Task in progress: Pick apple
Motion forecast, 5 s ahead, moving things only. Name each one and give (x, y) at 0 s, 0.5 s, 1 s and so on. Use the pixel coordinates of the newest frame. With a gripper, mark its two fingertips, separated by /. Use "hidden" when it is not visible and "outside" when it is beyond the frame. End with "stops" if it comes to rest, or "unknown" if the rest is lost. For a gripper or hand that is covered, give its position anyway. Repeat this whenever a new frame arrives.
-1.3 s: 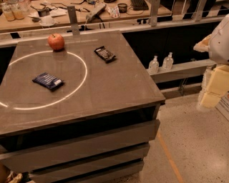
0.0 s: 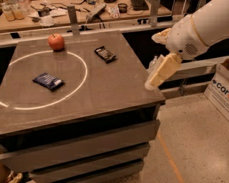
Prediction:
robot gripper: (148, 87)/(153, 38) (137, 80)/(142, 30) (130, 76)/(138, 27) (122, 71)/(136, 26) (112, 63)/(129, 26) (101, 55)/(120, 25) (87, 49)/(104, 23) (78, 47)/(96, 22) (71, 47)/(91, 23) (66, 47)/(88, 24) (58, 46)/(82, 24)

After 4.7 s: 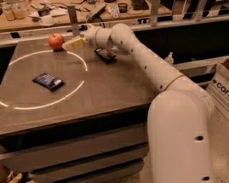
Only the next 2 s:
robot gripper: (64, 46)/(87, 25) (56, 46)/(80, 25) (51, 49)/(73, 28) (48, 49)/(66, 32) (46, 42)/(57, 32)

